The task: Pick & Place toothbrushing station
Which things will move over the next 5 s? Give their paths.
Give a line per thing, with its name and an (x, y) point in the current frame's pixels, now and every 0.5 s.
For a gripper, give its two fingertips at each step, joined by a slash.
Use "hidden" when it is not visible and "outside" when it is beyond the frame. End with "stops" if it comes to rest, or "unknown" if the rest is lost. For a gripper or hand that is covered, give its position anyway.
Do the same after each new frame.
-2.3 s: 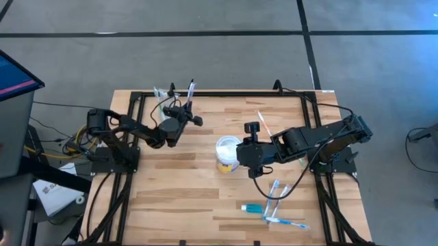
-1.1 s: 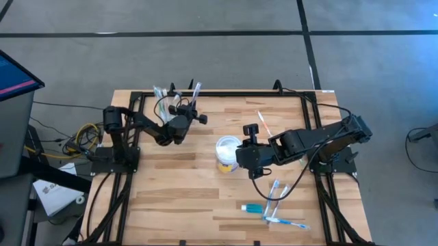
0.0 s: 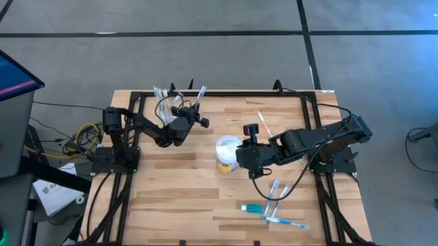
wrapped purple toothbrush: (196, 103) (198, 106) (196, 109) (194, 113) (192, 117) (190, 116) (191, 113) (194, 109) stops
robot's left gripper: (197, 104)/(199, 104) (198, 106)/(201, 107) (196, 107)/(199, 108) (193, 109)/(196, 110) (191, 109)/(194, 110) (189, 109)/(191, 110) (186, 106)/(193, 109) (189, 114)/(194, 117) (196, 128)/(201, 132) (200, 134)/(204, 139) (201, 135)/(204, 140)
robot's right gripper: (238, 151)/(238, 147) (239, 151)/(238, 147) (239, 151)/(239, 147) (240, 150)/(239, 147) (240, 151)/(240, 147) (240, 152)/(240, 149) (240, 152)/(239, 149) (242, 152)/(242, 148) (252, 169)/(252, 166) (261, 193)/(261, 190) (266, 204)/(267, 201)

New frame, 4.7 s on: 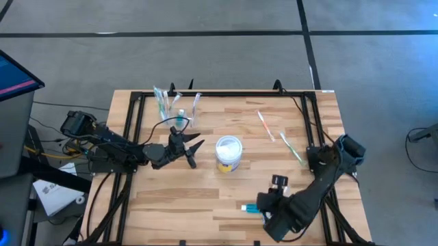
wrapped light blue toothbrush: hidden (270, 199) (270, 199) (270, 199) (270, 199) (270, 199) (270, 199) (269, 198) (268, 196) (266, 192) (257, 184)
robot's right gripper: (265, 197)/(266, 194) (266, 205)/(267, 202) (273, 201)/(275, 199) (276, 196)/(279, 194) (274, 195)/(279, 192) (272, 195)/(279, 193) (271, 196)/(276, 194) (271, 191)/(271, 191) (271, 192)/(271, 192) (265, 189)/(265, 189) (257, 180)/(257, 180)

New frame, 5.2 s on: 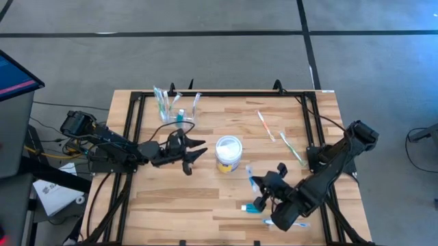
wrapped light blue toothbrush: (252, 180) (235, 176) (221, 172) (220, 171) (219, 170) (219, 170) (218, 168) (210, 157) (200, 139) (193, 123) (188, 110)
robot's left gripper: (206, 142)/(207, 148) (207, 157)/(205, 164) (207, 159)/(205, 166) (216, 162)/(213, 169) (217, 163)/(215, 171) (217, 164)/(216, 166) (216, 164)/(216, 164) (210, 153)/(210, 154) (196, 134)/(196, 134) (191, 118)/(191, 118) (186, 104)/(186, 105)
robot's right gripper: (252, 178)/(252, 178) (234, 176)/(234, 176) (221, 170)/(221, 170) (220, 170)/(220, 170) (220, 170)/(220, 170) (219, 169)/(219, 169) (221, 171)/(221, 170) (223, 176)/(224, 171) (223, 177)/(225, 172) (224, 177)/(226, 172) (223, 172)/(225, 167)

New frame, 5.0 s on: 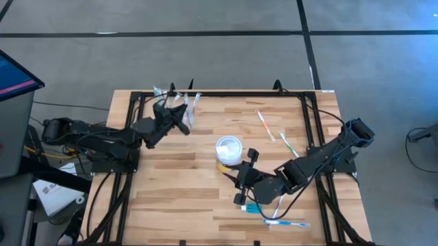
robot's left gripper: (186, 104)/(186, 105) (183, 98)/(183, 98) (186, 99)/(186, 99) (188, 101)/(188, 102) (189, 105)/(190, 105) (188, 105)/(191, 106) (187, 102)/(192, 105) (197, 113)/(201, 117) (201, 124)/(204, 128) (203, 132)/(206, 136) (204, 135)/(206, 140)
robot's right gripper: (223, 172)/(225, 167) (223, 169)/(225, 163) (225, 169)/(226, 163) (225, 167)/(227, 162) (226, 166)/(228, 161) (226, 166)/(228, 161) (226, 166)/(228, 161) (230, 175)/(231, 170) (245, 189)/(246, 184) (256, 199)/(257, 194) (264, 209)/(267, 204)

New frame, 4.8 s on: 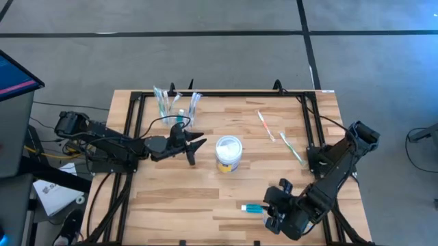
wrapped pale lavender toothbrush: hidden (279, 206) (279, 206) (279, 205) (279, 204) (279, 202) (279, 201) (275, 199) (271, 193) (267, 188) (259, 183)
robot's right gripper: (262, 207)/(263, 202) (267, 211)/(270, 208) (278, 210)/(282, 208) (279, 207)/(283, 205) (275, 209)/(281, 206) (275, 208)/(281, 206) (277, 207)/(278, 206) (274, 204)/(274, 203) (270, 197)/(270, 197) (267, 191)/(267, 191) (260, 185)/(260, 185)

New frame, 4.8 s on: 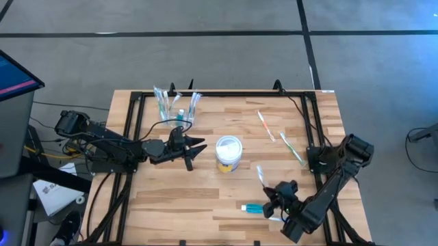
wrapped pale lavender toothbrush: (265, 184) (252, 181) (239, 177) (231, 173) (227, 170) (225, 168) (224, 169) (223, 168) (212, 163) (202, 153) (192, 143)
robot's left gripper: (205, 140)/(207, 145) (207, 144)/(208, 150) (206, 155)/(205, 161) (209, 159)/(207, 165) (221, 163)/(220, 170) (223, 161)/(222, 168) (223, 164)/(223, 165) (222, 165)/(222, 166) (210, 160)/(210, 160) (202, 153)/(202, 153) (190, 140)/(191, 140)
robot's right gripper: (264, 188)/(264, 188) (255, 183)/(256, 183) (240, 180)/(240, 180) (230, 175)/(230, 174) (228, 173)/(228, 172) (227, 171)/(227, 171) (226, 171)/(227, 170) (226, 175)/(229, 170) (226, 178)/(231, 170) (226, 177)/(230, 170) (224, 175)/(228, 167)

